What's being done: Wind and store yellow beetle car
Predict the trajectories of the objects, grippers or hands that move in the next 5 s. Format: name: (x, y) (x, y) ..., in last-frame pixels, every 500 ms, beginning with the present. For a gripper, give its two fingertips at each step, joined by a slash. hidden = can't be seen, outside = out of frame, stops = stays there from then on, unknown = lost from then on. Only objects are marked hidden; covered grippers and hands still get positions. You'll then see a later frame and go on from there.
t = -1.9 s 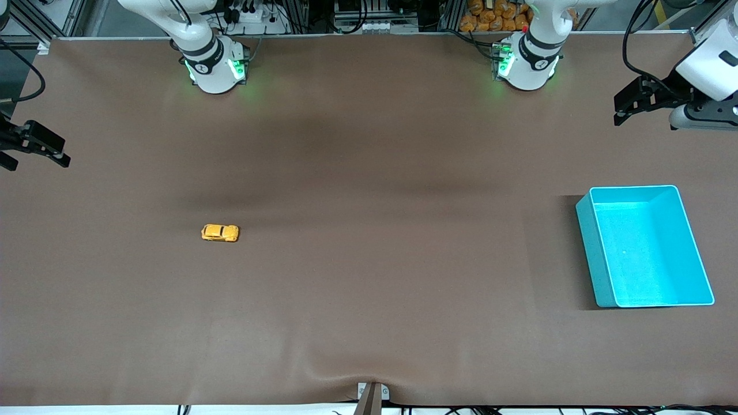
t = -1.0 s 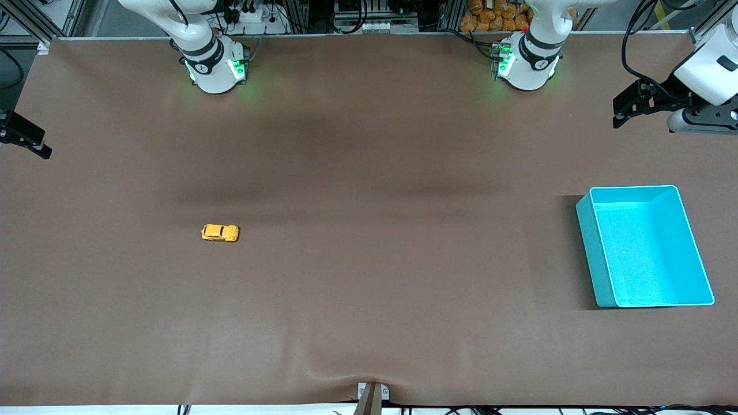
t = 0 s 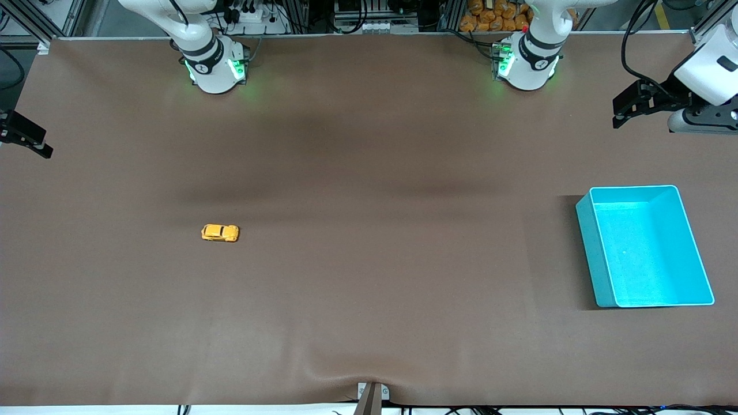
robot's left gripper: (619, 127)/(670, 131) (618, 130)/(668, 134) (618, 130)/(668, 134) (622, 131)/(672, 134) (617, 132)/(667, 134) (621, 135)/(671, 136) (617, 151)/(665, 152) (620, 151)/(668, 153) stops

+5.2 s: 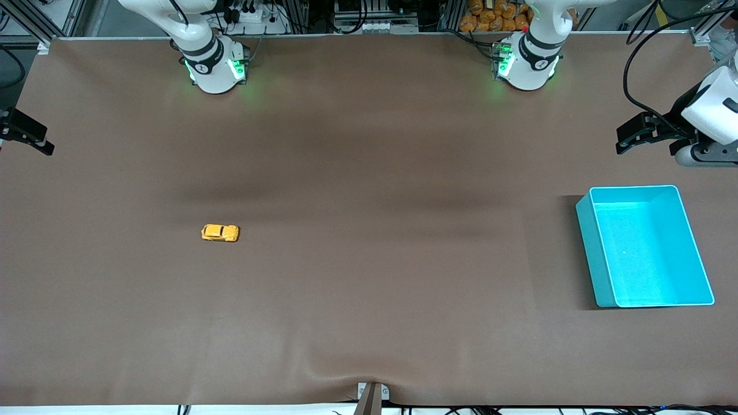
robot's right gripper: (1, 153)/(50, 151) (1, 153)/(50, 151) (1, 154)/(51, 152) (21, 155)/(71, 150) (22, 151)/(72, 146) (23, 151)/(72, 145) (22, 151)/(72, 145) (23, 151)/(72, 145) (21, 148)/(71, 141) (22, 147)/(71, 140) (80, 162)/(125, 150)

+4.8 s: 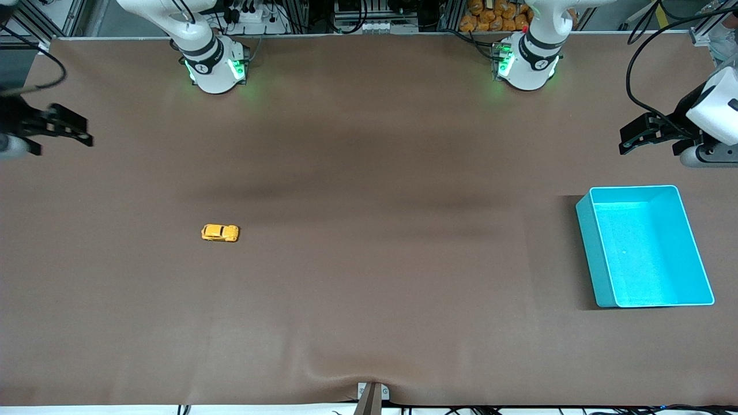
yellow beetle toy car: (220, 233) (220, 233) (220, 233) (220, 233) (220, 233) (220, 233) (220, 233) (220, 233) (220, 233) (218, 233) (205, 234)
robot's right gripper: (44, 151)/(91, 142) (99, 167)/(142, 154) (114, 184)/(151, 161) (135, 210)/(161, 179) (158, 227)/(173, 193) (186, 229)/(194, 196) (202, 240)/(207, 211) (211, 243)/(215, 219) (215, 240)/(217, 226) (213, 240)/(216, 227) (198, 240)/(201, 226)

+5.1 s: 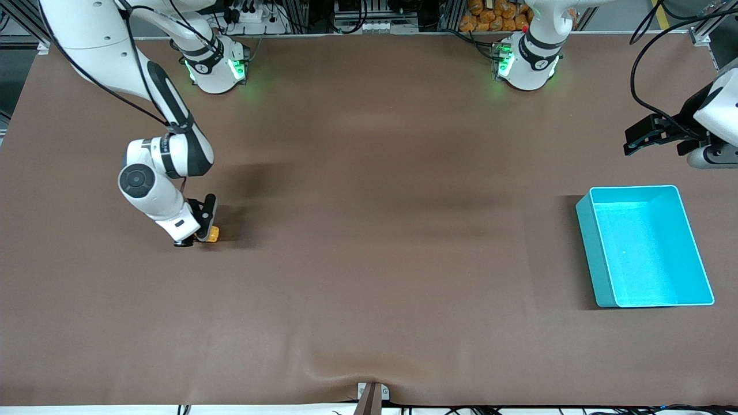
yellow beetle toy car: (201, 234) (175, 233) (148, 232) (128, 232) (120, 232) (117, 232) (115, 232) (112, 232) (118, 233) (187, 244) (280, 257)
robot's right gripper: (195, 240)/(198, 226) (167, 239)/(170, 225) (141, 238)/(145, 225) (120, 238)/(123, 225) (111, 238)/(115, 225) (111, 238)/(115, 225) (107, 238)/(112, 224) (104, 237)/(109, 224) (100, 237)/(106, 224) (102, 243)/(111, 220) (89, 250)/(100, 222)

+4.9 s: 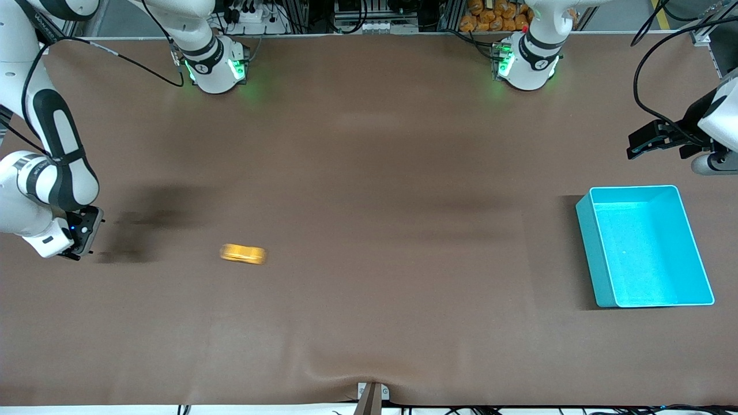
yellow beetle toy car: (243, 254) (436, 273) (558, 286) stops
robot's left gripper: (633, 158)/(681, 157) (633, 158)/(681, 157) (633, 158)/(681, 157) (643, 172)/(689, 169) (629, 223)/(670, 220) (588, 253)/(622, 241) (579, 276)/(609, 261) (588, 285)/(607, 259) (582, 297)/(582, 264) (570, 300)/(563, 268) (560, 293)/(556, 275)
robot's right gripper: (88, 250)/(99, 222) (90, 250)/(101, 222) (78, 259)/(90, 229) (50, 275)/(69, 243) (31, 277)/(56, 244) (38, 257)/(65, 225) (21, 229)/(58, 204) (24, 200)/(66, 186) (24, 190)/(67, 180) (11, 176)/(58, 173) (15, 170)/(61, 168)

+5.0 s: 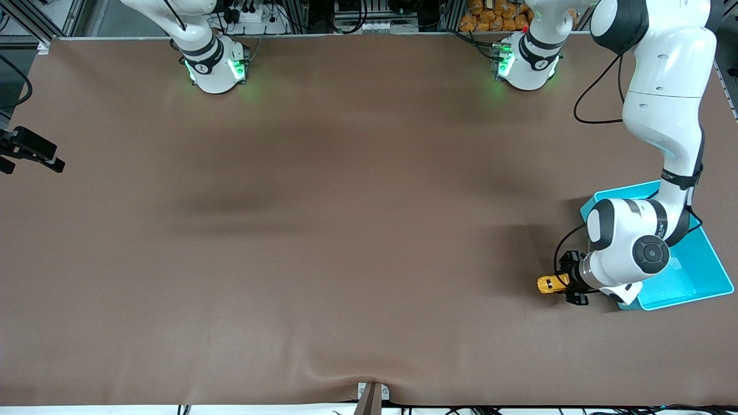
yellow beetle toy car: (557, 284) (591, 274) (625, 264) (653, 255) (650, 249) (646, 243) (642, 239) stops
robot's left gripper: (560, 294)/(557, 274) (571, 302)/(570, 286) (635, 290)/(639, 274) (650, 263)/(661, 253) (656, 246)/(671, 241) (642, 248)/(656, 243) (634, 245)/(651, 239) (647, 252)/(675, 242) (643, 234)/(678, 228) (638, 194)/(682, 191) (642, 153)/(689, 151)
robot's right gripper: (15, 170)/(61, 168) (23, 173)/(71, 171) (23, 175)/(70, 172) (30, 176)/(77, 173) (34, 174)/(81, 171) (36, 174)/(82, 171) (34, 174)/(81, 171) (34, 175)/(81, 173) (31, 175)/(78, 173) stops

